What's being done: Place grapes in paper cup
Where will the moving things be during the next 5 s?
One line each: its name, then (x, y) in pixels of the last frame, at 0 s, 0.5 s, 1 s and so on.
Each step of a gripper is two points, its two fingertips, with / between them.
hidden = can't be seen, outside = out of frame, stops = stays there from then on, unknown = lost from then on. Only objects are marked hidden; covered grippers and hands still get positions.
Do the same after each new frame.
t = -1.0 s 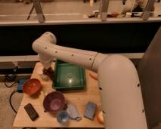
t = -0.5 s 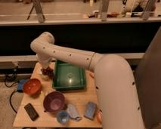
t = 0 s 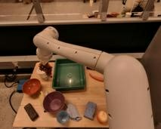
bunch of dark red grapes: (46, 70) (46, 69) (45, 69) (44, 69) (43, 69) (42, 69) (42, 68) stops
robot gripper: (43, 66)/(46, 65) (42, 66)/(46, 65) (42, 66)/(45, 65) (41, 66)/(44, 65) (40, 66)/(44, 65) (40, 66)/(43, 65) (39, 66)/(42, 65) stops

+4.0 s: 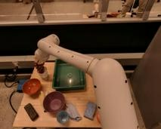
bunch of dark red grapes: (40, 68) (40, 68) (41, 69) (41, 69) (41, 69) (42, 70) (42, 70) (42, 70) (43, 70) stops
robot gripper: (37, 66)/(41, 65) (38, 66)/(41, 66) (38, 67)/(42, 66) (39, 67)/(42, 67) (39, 68)/(42, 67) (40, 68)/(43, 67) (40, 69)/(43, 68) (40, 69)/(44, 68) (41, 70)/(44, 69) stops

